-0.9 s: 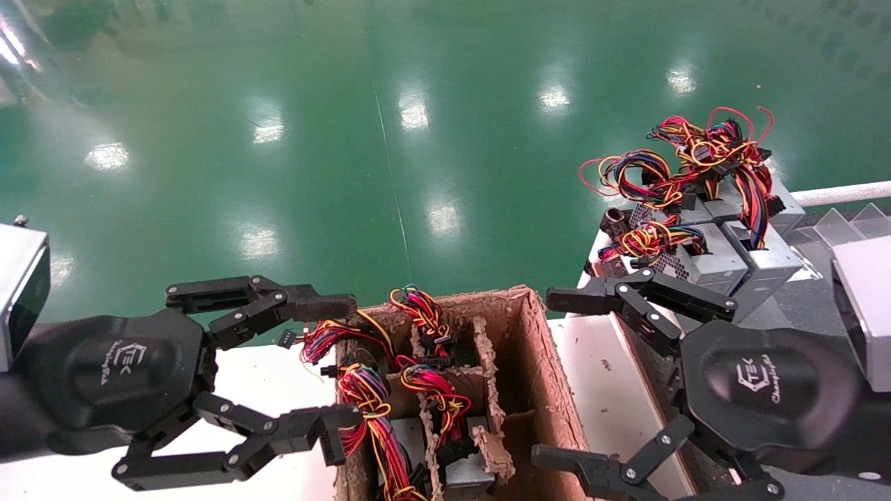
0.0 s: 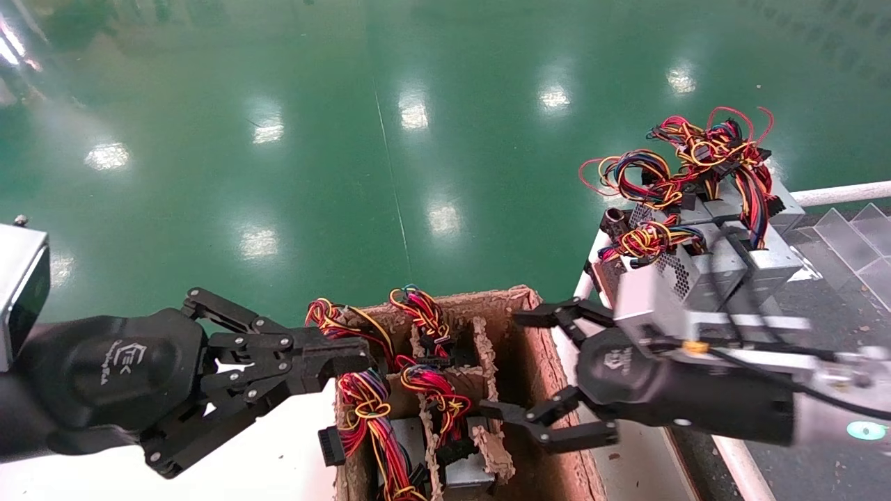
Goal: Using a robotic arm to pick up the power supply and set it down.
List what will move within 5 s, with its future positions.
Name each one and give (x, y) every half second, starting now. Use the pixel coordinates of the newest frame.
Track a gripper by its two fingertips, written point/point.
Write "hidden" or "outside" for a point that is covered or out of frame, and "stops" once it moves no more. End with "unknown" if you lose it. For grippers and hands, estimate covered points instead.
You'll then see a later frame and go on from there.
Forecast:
grey power supply with coloured cables: (458, 447) (458, 447) (458, 447) (458, 444) (483, 393) hidden hidden (874, 246) (842, 261) (805, 266) (795, 262)
robot's left gripper: (369, 368)/(368, 347) (369, 361)/(369, 353) (368, 370)/(368, 344) (360, 402)/(361, 318) (345, 433)/(347, 298) (337, 444)/(341, 291) stops
robot's right gripper: (487, 411)/(509, 337) (438, 422)/(460, 360) (417, 411)/(434, 370) (420, 391)/(426, 376) (454, 320)/(458, 313) (596, 73)/(602, 64) outside outside outside (841, 148)/(849, 143) (820, 140)/(828, 134)

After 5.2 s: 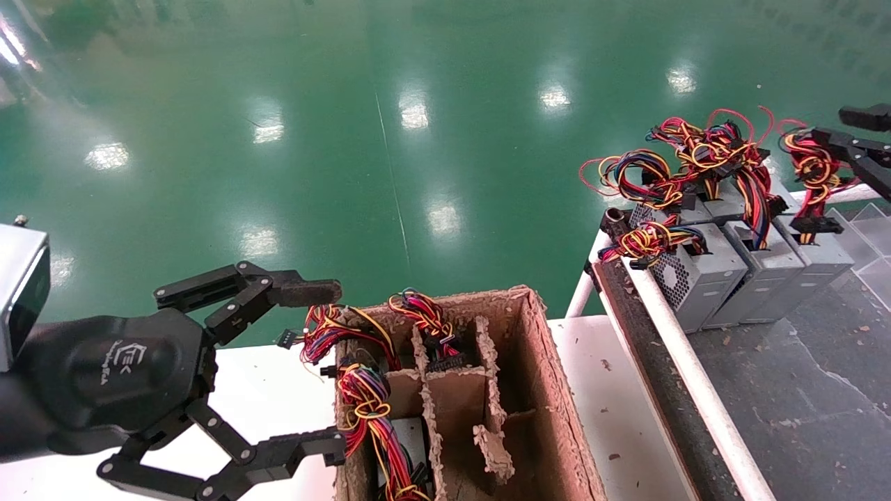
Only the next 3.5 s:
robot's right gripper: (820, 135)/(832, 126) (760, 155)/(789, 130) (668, 218)/(704, 172) (602, 287)/(632, 221) (552, 386)/(569, 288) (535, 474)/(540, 339) (536, 465)/(542, 335) (536, 460)/(544, 332)

